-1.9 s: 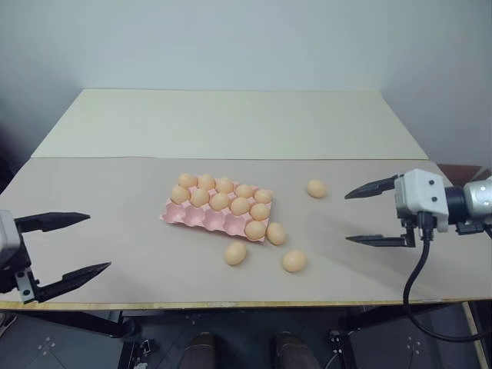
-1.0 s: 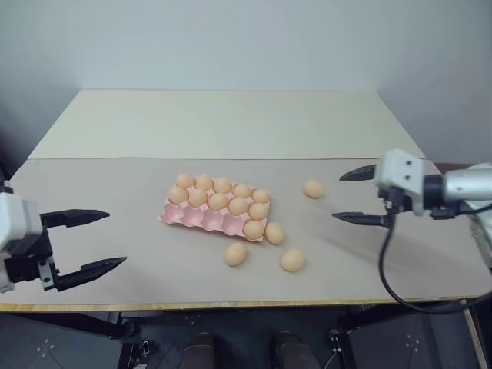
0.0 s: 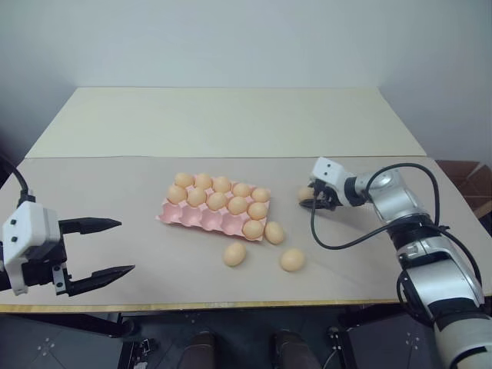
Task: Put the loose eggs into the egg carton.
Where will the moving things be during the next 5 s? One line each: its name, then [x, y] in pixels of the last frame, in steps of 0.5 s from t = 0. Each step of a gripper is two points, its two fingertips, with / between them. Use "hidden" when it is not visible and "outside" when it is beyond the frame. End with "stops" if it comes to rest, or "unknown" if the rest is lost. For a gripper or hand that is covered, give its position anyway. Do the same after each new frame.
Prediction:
brown egg: [307, 196] [289, 172] [242, 198] [229, 218] [231, 222] [231, 222] [231, 222] [233, 222] [233, 222] hidden hidden
brown egg: [292, 260] [288, 259] [288, 259] [288, 259] [291, 260] [292, 260] [292, 260] [294, 260] [287, 256] [253, 237] [219, 218]
left gripper: [122, 224]/[136, 266] [109, 233]/[123, 274] [108, 235]/[122, 276] [106, 236]/[121, 277] [109, 232]/[124, 273] [120, 227]/[132, 269] [126, 227]/[136, 270] [128, 230]/[138, 274] [126, 237]/[136, 281] [121, 243]/[132, 287] [115, 250]/[127, 293]
right gripper: [307, 186]/[298, 204] [288, 161]/[278, 181] [242, 187]/[231, 206] [226, 194]/[213, 222] [261, 199]/[252, 232] [321, 222]/[316, 258] [320, 229]/[314, 265] [305, 238]/[299, 269] [286, 243]/[283, 269] [254, 225]/[251, 249] [222, 207]/[218, 229]

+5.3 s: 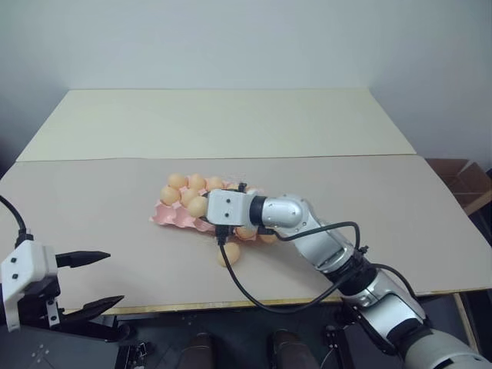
brown egg: [198, 207] [201, 214] [204, 218] [205, 218] [205, 218] [206, 218] [208, 218] [206, 218] stops
brown egg: [268, 232] [268, 232] [269, 232] [269, 232] [269, 232] [270, 232] [271, 231] [237, 221] [194, 207] [168, 198] hidden
left gripper: [111, 254]/[125, 296] [113, 253]/[127, 294] [114, 248]/[127, 289] [119, 242]/[131, 283] [125, 239]/[136, 281] [126, 242]/[136, 284] [125, 247]/[135, 288] [122, 249]/[133, 291] [120, 253]/[132, 293] stops
right gripper: [202, 196]/[198, 218] [202, 191]/[201, 222] [231, 188]/[225, 226] [313, 212]/[306, 250] [310, 216]/[302, 250] [290, 218]/[281, 245] [271, 221]/[261, 241] [238, 213]/[230, 233] [196, 200]/[189, 221] [170, 189]/[164, 216] [178, 183]/[173, 221]

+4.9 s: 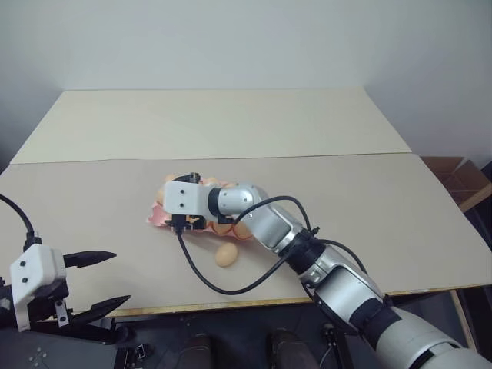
brown egg: [226, 254] [228, 254] [228, 254] [229, 254] [231, 254] [232, 253] [233, 252] [191, 231] [166, 198] [167, 202] [168, 206]
left gripper: [117, 254]/[131, 296] [119, 251]/[132, 292] [120, 247]/[132, 288] [157, 244]/[169, 282] [203, 240]/[214, 274] [223, 239]/[234, 266] [234, 241]/[244, 259] [192, 220]/[203, 239] [166, 188]/[179, 200] [158, 195]/[172, 215] [147, 206]/[162, 235]
right gripper: [168, 183]/[164, 221] [218, 181]/[209, 218] [282, 215]/[279, 253] [298, 212]/[292, 250] [303, 204]/[292, 241] [308, 204]/[295, 239] [312, 204]/[298, 239] [315, 198]/[301, 233] [316, 192]/[302, 226] [320, 191]/[306, 225] [325, 188]/[312, 224]

